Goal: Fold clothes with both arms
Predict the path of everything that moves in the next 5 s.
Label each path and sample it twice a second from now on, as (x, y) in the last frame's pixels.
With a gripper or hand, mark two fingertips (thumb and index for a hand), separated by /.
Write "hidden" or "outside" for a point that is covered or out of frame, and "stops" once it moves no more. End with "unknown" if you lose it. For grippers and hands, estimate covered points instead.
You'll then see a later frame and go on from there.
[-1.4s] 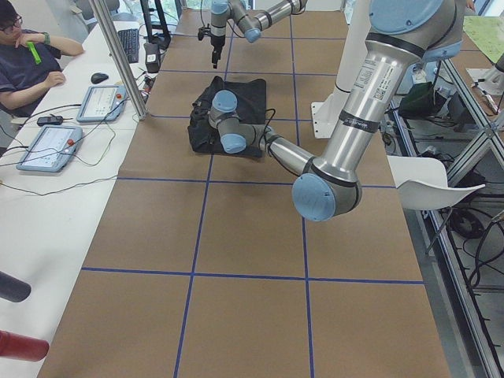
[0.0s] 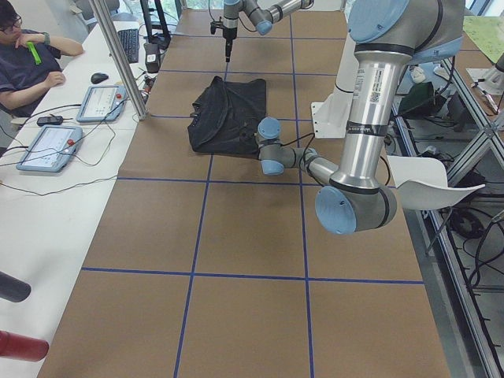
black shirt: (228, 118) (224, 121) (220, 123) (215, 126) (209, 129) (204, 132) stops
robot's left gripper: (259, 154)/(260, 146) (258, 151)/(259, 150) (239, 156)/(239, 155) (186, 168)/(187, 168) (157, 168)/(158, 167) (146, 158)/(152, 152) (151, 158)/(165, 143) (154, 155)/(168, 141) (156, 153)/(170, 138) stops
robot's right gripper: (228, 62)/(229, 54) (228, 62)/(229, 54) (228, 62)/(229, 55) (228, 63)/(229, 55) (228, 63)/(229, 55) (226, 64)/(228, 56) (215, 73)/(219, 66) (211, 89)/(217, 82) (217, 99)/(223, 93) (222, 105)/(227, 99) (225, 106)/(229, 102)

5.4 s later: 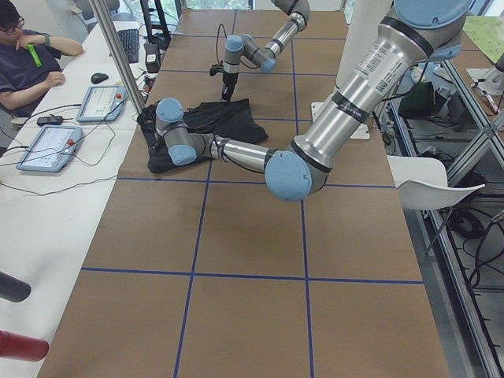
black shirt: (203, 133) (213, 131) (223, 128) (232, 126) (239, 124) (244, 124) stops
robot's left gripper: (157, 152)/(171, 138) (157, 152)/(171, 138) (158, 154)/(171, 139) (164, 158)/(176, 142) (168, 160)/(180, 145) (172, 161)/(184, 146) (175, 162)/(187, 147) stops
robot's right gripper: (226, 106)/(228, 103) (228, 103)/(229, 102) (242, 100)/(243, 100) (269, 103)/(269, 103) (277, 99)/(277, 99) (275, 100)/(276, 96) (277, 108)/(277, 99) (280, 112)/(280, 108) (280, 111)/(279, 108) (280, 110)/(279, 105) (283, 112)/(282, 107)

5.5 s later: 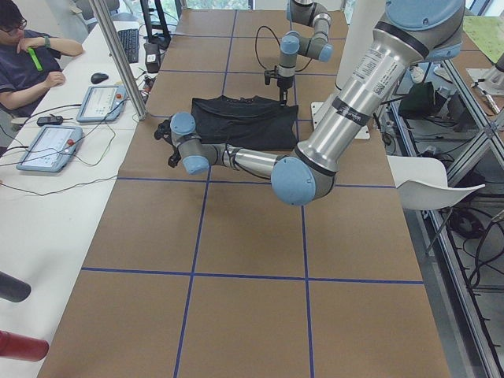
green handheld tool: (33, 57) (33, 57) (34, 53) (35, 47) (37, 31) stops
hand on the left: (24, 47)/(17, 53) (24, 47)/(17, 53) (25, 44)/(17, 48) (26, 41)/(17, 43) (25, 31)/(17, 26) stops
robot's left gripper: (176, 163)/(188, 148) (176, 163)/(188, 148) (176, 163)/(188, 148) (178, 158)/(188, 142) (213, 147)/(219, 129) (261, 140)/(262, 121) (294, 139)/(289, 122) (300, 142)/(293, 125) (300, 142)/(294, 125) (300, 142)/(294, 127) (299, 137)/(296, 130)
robot's right gripper: (281, 109)/(281, 109) (283, 101)/(283, 101) (285, 96)/(285, 96) (282, 96)/(282, 91) (269, 88)/(271, 80) (269, 80)/(272, 73) stops

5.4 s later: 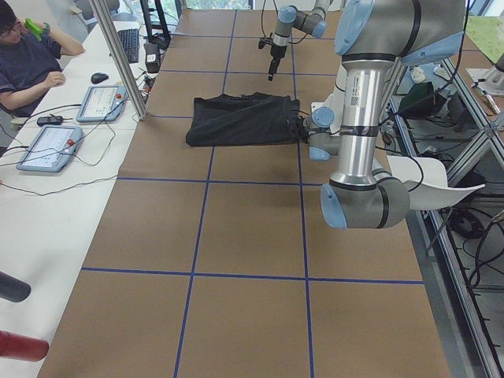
robot's left gripper: (298, 133)/(298, 132) (298, 132)/(298, 131) (298, 132)/(298, 131) (298, 132)/(298, 131) (298, 132)/(298, 131) (298, 131)/(298, 130) (299, 128)/(299, 127) (308, 117)/(308, 117) (315, 104)/(314, 103) (292, 98)/(292, 97) (267, 103)/(266, 102)
robot's right gripper: (270, 83)/(274, 76) (275, 96)/(280, 89) (280, 100)/(284, 94) (281, 101)/(284, 96) (282, 100)/(282, 99) (282, 99)/(282, 99) (283, 97)/(283, 97) (293, 87)/(293, 87) (296, 77)/(296, 77) (274, 81)/(274, 80) (254, 82)/(254, 82)

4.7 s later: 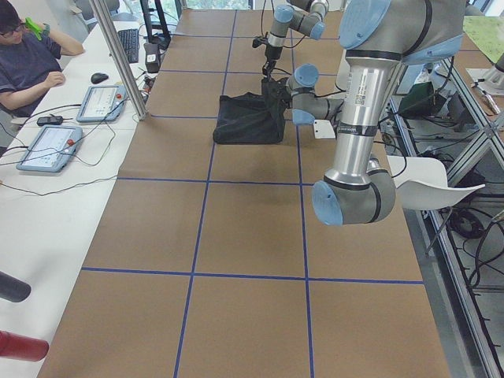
black shirt: (252, 116) (248, 116) (245, 116) (241, 117) (238, 117) stops
robot's left gripper: (282, 98)/(282, 97) (258, 105)/(258, 104) (244, 113)/(243, 112) (233, 122)/(233, 121) (229, 131)/(228, 130) (226, 132)/(226, 128) (220, 137)/(223, 120) stops
robot's right gripper: (266, 82)/(266, 82) (249, 82)/(249, 82) (239, 85)/(239, 85) (227, 90)/(228, 90) (222, 95)/(222, 94) (217, 95)/(218, 94) (217, 95)/(223, 88) (242, 106)/(245, 100) (246, 106)/(246, 106) (237, 109)/(237, 109) (217, 105)/(217, 105)

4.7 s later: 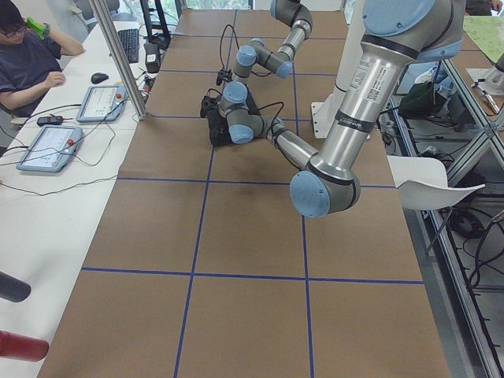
green handheld tool: (36, 27) (36, 27) (36, 27) (36, 27) (36, 27) (36, 27) (36, 27) (36, 31) (34, 42) (33, 49) (32, 52)
hand on the left: (28, 30)/(23, 23) (28, 30)/(23, 23) (28, 30)/(23, 23) (28, 30)/(23, 23) (28, 30)/(23, 23) (28, 30)/(23, 23) (28, 30)/(23, 23) (28, 32)/(22, 27) (26, 38)/(19, 39) (25, 42)/(18, 46) (25, 44)/(19, 48)
robot's left gripper: (218, 136)/(222, 119) (219, 135)/(223, 117) (220, 134)/(224, 116) (218, 141)/(223, 124) (205, 155)/(215, 139) (183, 182)/(198, 167) (180, 220)/(195, 200) (193, 262)/(208, 237) (202, 271)/(216, 245) (209, 274)/(219, 247) (212, 273)/(223, 246)
robot's right gripper: (231, 110)/(231, 110) (210, 103)/(210, 103) (197, 96)/(197, 96) (200, 90)/(201, 88) (219, 66)/(220, 59) (236, 37)/(235, 28) (249, 12)/(246, 4) (263, 5)/outside stops

